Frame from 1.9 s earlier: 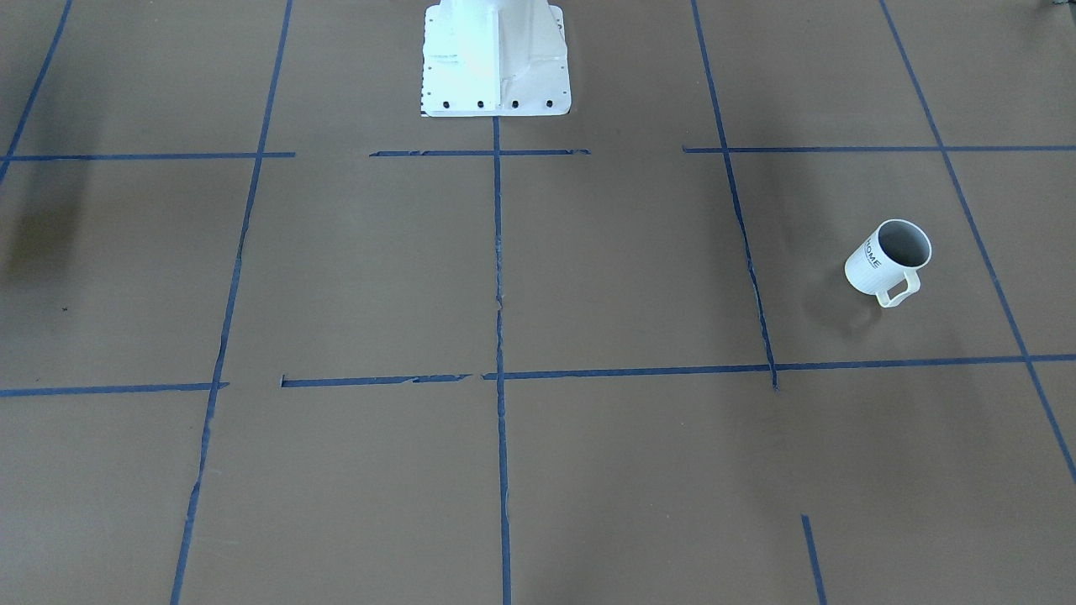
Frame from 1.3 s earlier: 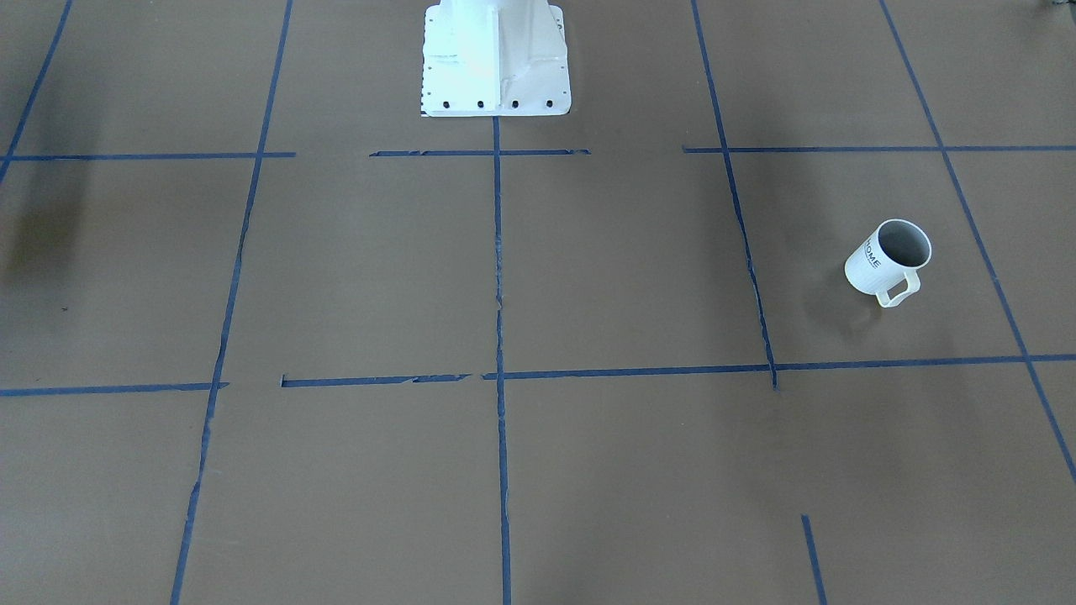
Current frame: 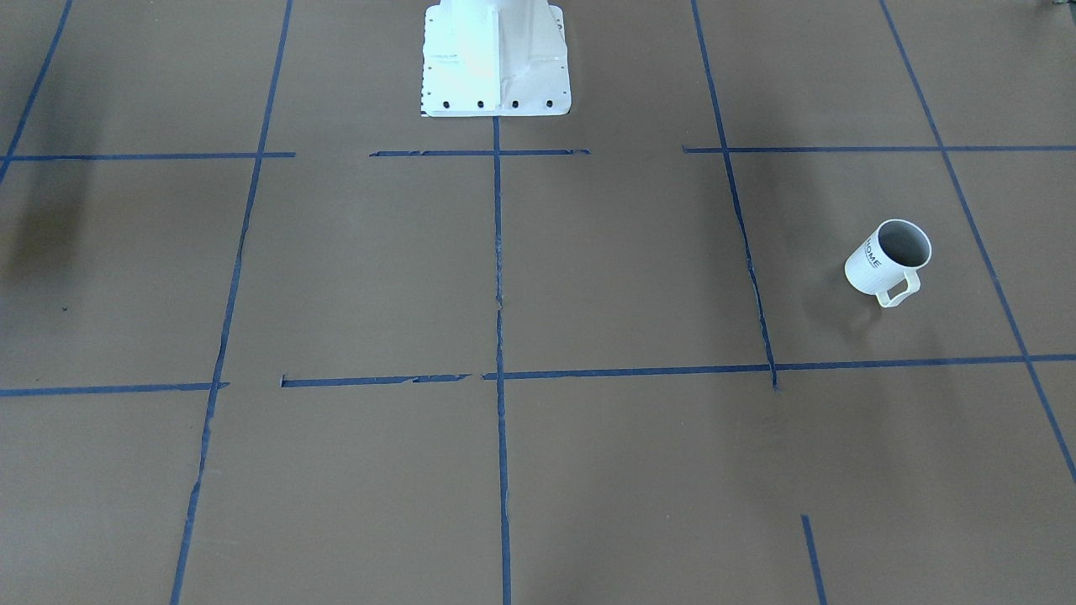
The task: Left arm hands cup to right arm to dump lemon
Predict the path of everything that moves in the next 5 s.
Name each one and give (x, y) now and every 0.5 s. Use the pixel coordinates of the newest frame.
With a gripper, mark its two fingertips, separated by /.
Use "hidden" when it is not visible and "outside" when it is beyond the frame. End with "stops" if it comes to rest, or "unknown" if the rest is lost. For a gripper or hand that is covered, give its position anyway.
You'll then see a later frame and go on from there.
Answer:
white mug: (888, 261) (888, 261) (888, 261) (887, 258) (874, 257) (831, 261) (756, 261) (617, 254) (568, 266) (519, 277) (480, 276)
yellow-green lemon: hidden hidden hidden hidden hidden hidden hidden (612, 256) (564, 269) (517, 282) (478, 281)
robot's left gripper: outside (1074, 192)/(1021, 189) (1007, 218)/(950, 218) (969, 225)/(919, 224) (943, 239)/(922, 239) (880, 252)/(877, 252) (757, 248)/(754, 248) (652, 233)/(650, 234) (573, 239)/(571, 241) (536, 248)/(534, 251) (501, 256)/(499, 258)
robot's right gripper: outside outside outside outside outside outside outside (58, 200)/outside (167, 224)/(90, 262) (305, 224)/(232, 260) (425, 184)/(359, 214)

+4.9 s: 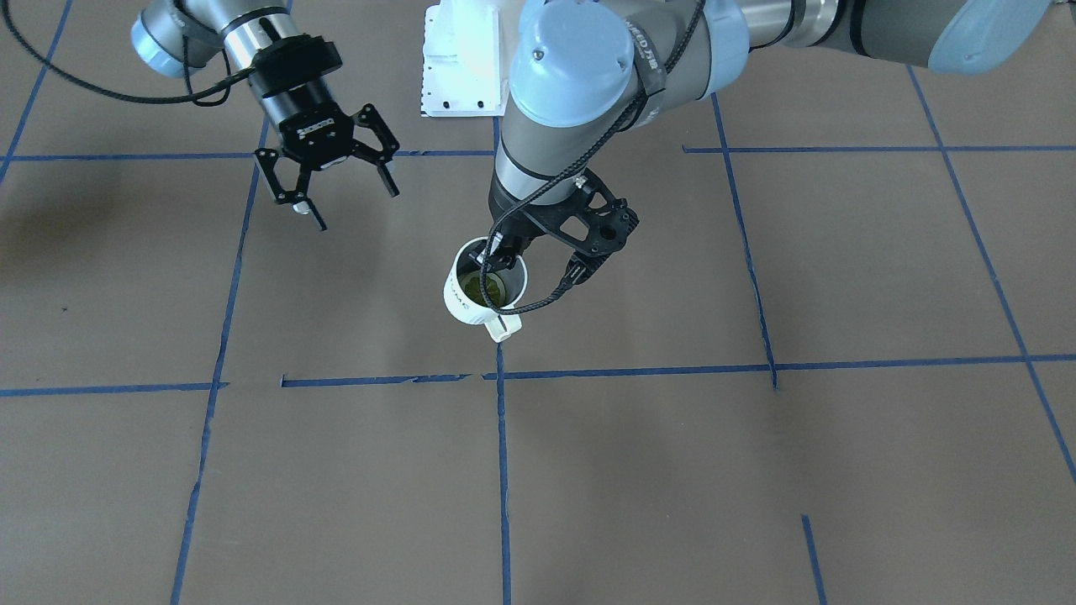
white mug: (484, 286) (470, 253) (455, 221) (445, 207) (437, 200) (433, 195) (429, 191) (423, 187) (413, 185) (381, 185) (211, 197)
yellow-green lemon: (482, 291) (469, 256) (455, 222) (446, 207) (439, 200) (436, 196) (432, 192) (426, 190) (416, 190) (383, 192) (215, 204)
robot's left gripper: (511, 261)/(509, 264) (481, 235)/(479, 237) (479, 194)/(477, 196) (468, 177)/(465, 179) (460, 172)/(457, 174) (458, 169)/(456, 171) (453, 164)/(451, 166) (447, 155)/(444, 157) (446, 148)/(439, 153) (480, 121)/(431, 151) (522, 141)/(469, 179)
robot's right gripper: (399, 195)/(332, 227) (454, 176)/(391, 204) (455, 180)/(391, 206) (458, 178)/(395, 205) (462, 174)/(400, 202) (459, 177)/(396, 203) (457, 179)/(394, 205) (457, 180)/(394, 206) (453, 186)/(396, 208) (422, 200)/(364, 219) (248, 228)/(179, 235)

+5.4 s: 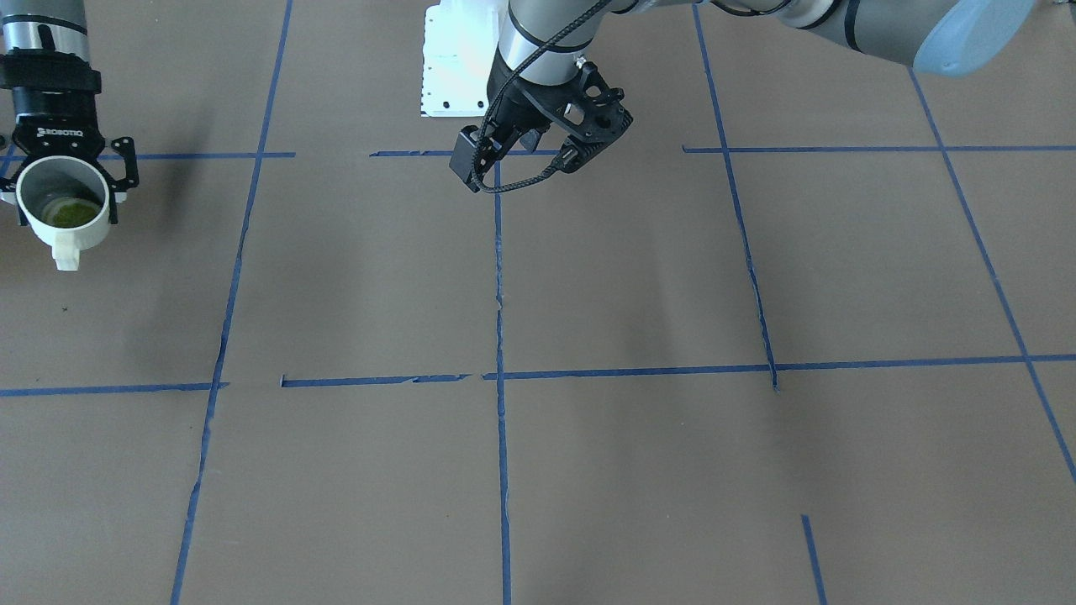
robot's right gripper: (114, 227)/(33, 228) (37, 228)/outside outside outside outside outside outside outside outside outside outside

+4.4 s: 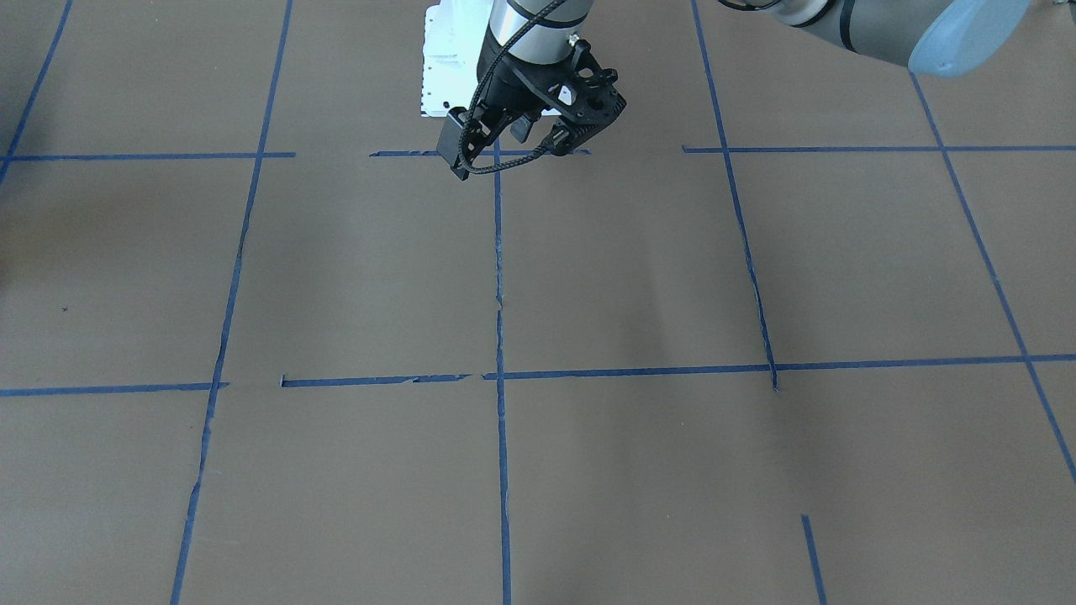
white mug: hidden hidden hidden (19, 256) (151, 273) (284, 290) (357, 272) (420, 247) (455, 240) (463, 243) (465, 240)
robot's left gripper: (516, 137)/(461, 173) (515, 137)/(460, 173) (516, 138)/(461, 174) (515, 141)/(459, 177) (524, 166)/(462, 195) (554, 192)/(482, 212) (583, 227)/(506, 243) (570, 234)/(489, 248) (551, 216)/(472, 232) (543, 208)/(472, 222) (530, 206)/(469, 217)
robot's right gripper: outside outside outside outside (106, 292)/(95, 317) (317, 299)/(262, 324) (434, 284)/(368, 300) (479, 253)/(415, 268) (487, 250)/(424, 264) (498, 253)/(435, 266) (501, 251)/(438, 264)

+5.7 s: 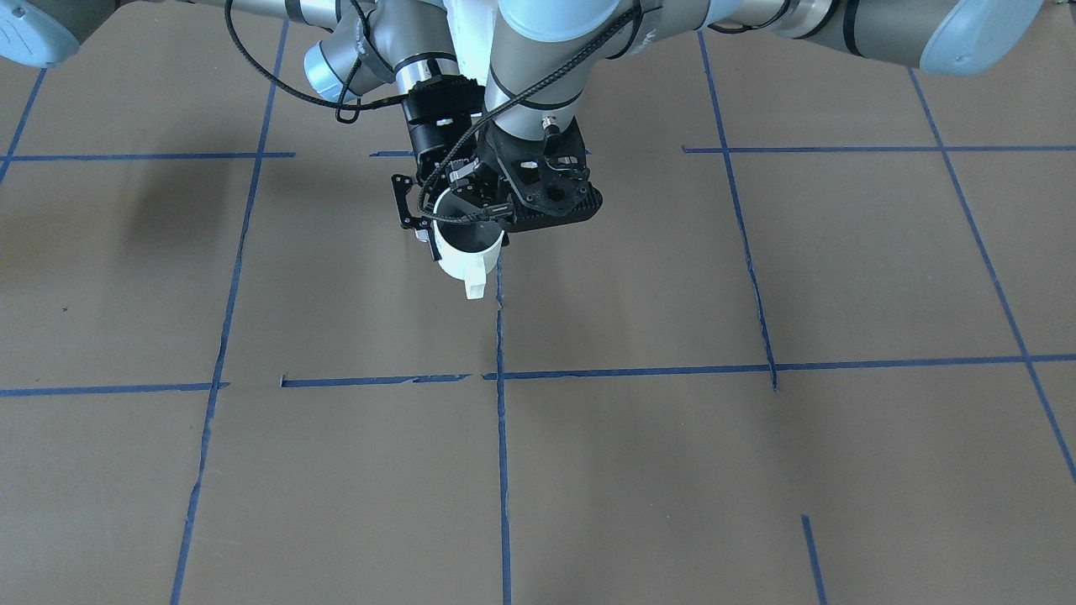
white mug: (467, 237) (464, 229) (517, 224) (613, 222) (709, 221) (791, 232) (868, 249) (889, 254) stops
robot's left gripper: (506, 215)/(500, 216) (500, 210)/(497, 211) (503, 194)/(499, 194) (566, 200)/(562, 201) (755, 193)/(752, 193) (897, 200)/(894, 200) (939, 222)/(936, 222) (943, 228)/(940, 229) (962, 228)/(929, 231) (1046, 219)/(988, 220) outside
robot's right gripper: (502, 248)/(439, 262) (508, 241)/(439, 257) (499, 256)/(435, 269) (492, 263)/(426, 276) (420, 299)/(350, 311) (270, 338)/(190, 355) (85, 329)/outside (1, 275)/outside outside outside outside

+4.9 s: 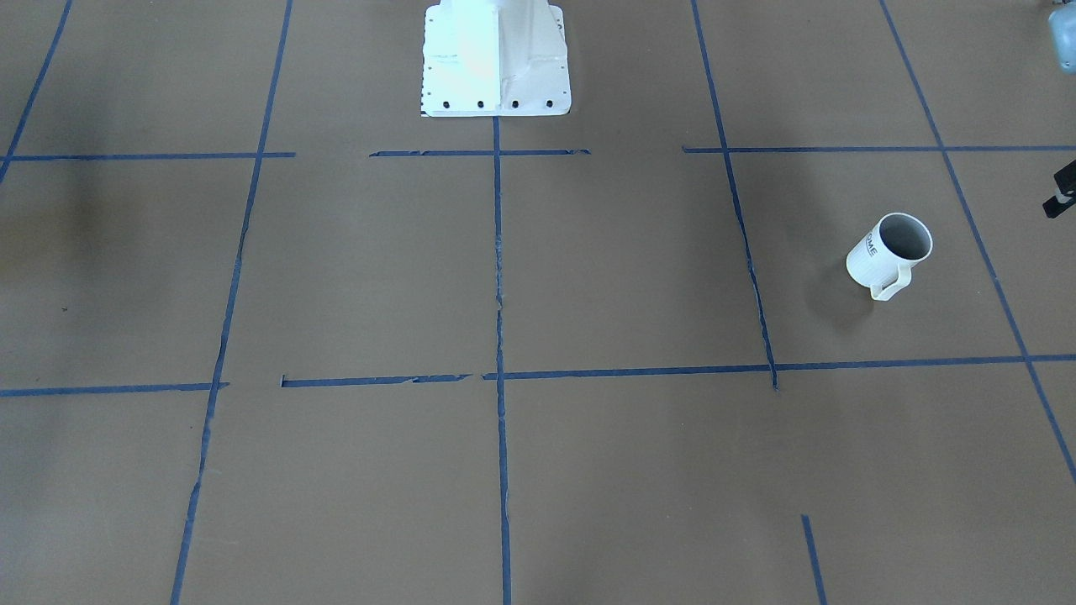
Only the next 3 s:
robot's left gripper: outside/(1070, 198) outside outside outside outside outside outside

